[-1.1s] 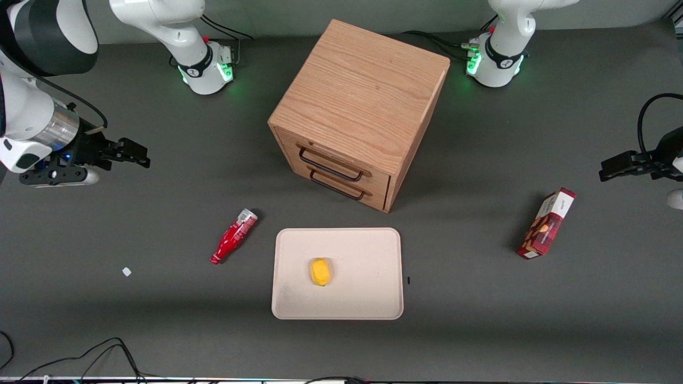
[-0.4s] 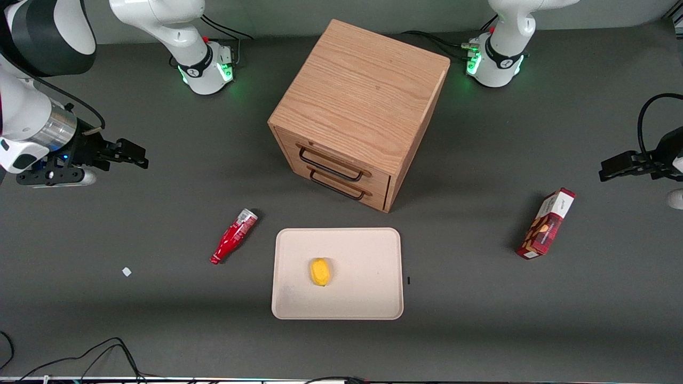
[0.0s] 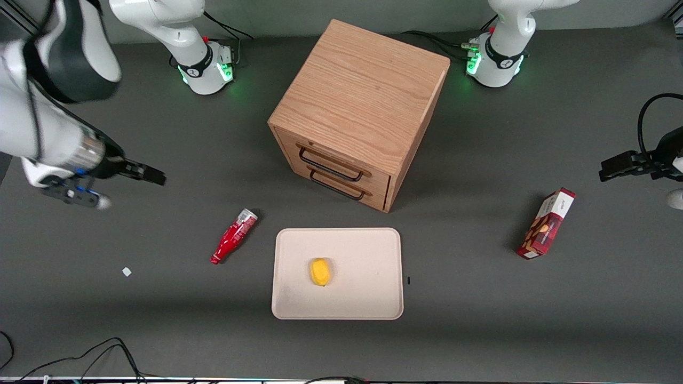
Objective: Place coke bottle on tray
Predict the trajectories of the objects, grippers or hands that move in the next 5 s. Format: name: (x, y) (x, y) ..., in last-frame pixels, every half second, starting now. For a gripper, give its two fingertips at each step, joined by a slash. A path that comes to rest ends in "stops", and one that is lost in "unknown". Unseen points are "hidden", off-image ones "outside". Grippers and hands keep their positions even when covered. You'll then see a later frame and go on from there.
red coke bottle: (235, 235) (235, 235) (235, 235) (235, 235) (235, 235) (235, 235) (235, 235) (219, 227) (188, 210) (158, 194) (188, 213)
gripper: (134, 174)/(165, 183) (192, 208)/(218, 224) (216, 227)/(237, 245) (224, 228)/(244, 245) (226, 229)/(247, 246) (226, 230)/(246, 246) (230, 233)/(242, 243) (230, 233)/(242, 243) (207, 219)/(222, 229) (155, 191)/(174, 200) (140, 196)/(160, 203)

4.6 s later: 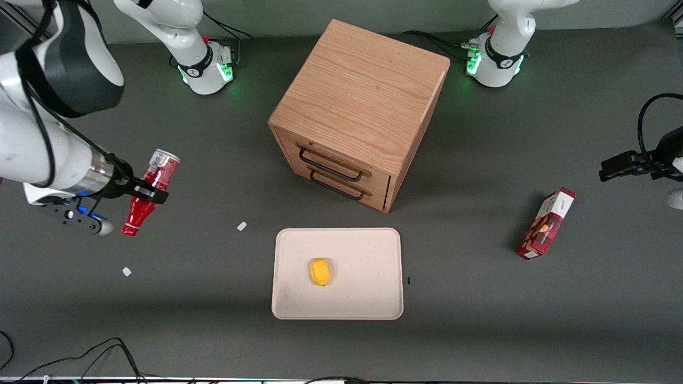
red coke bottle: (150, 190) (200, 221) (250, 253) (277, 272) (286, 274) (288, 274) (292, 274) (295, 274) (295, 274) (299, 274) (301, 274)
gripper: (146, 189)/(165, 197) (152, 203)/(172, 209) (246, 252)/(265, 255) (271, 275)/(288, 277) (279, 273)/(296, 273) (278, 275)/(297, 275) (273, 276)/(301, 276) (273, 276)/(301, 276) (269, 277)/(298, 277) (218, 265)/(249, 269) (153, 224)/(185, 225)

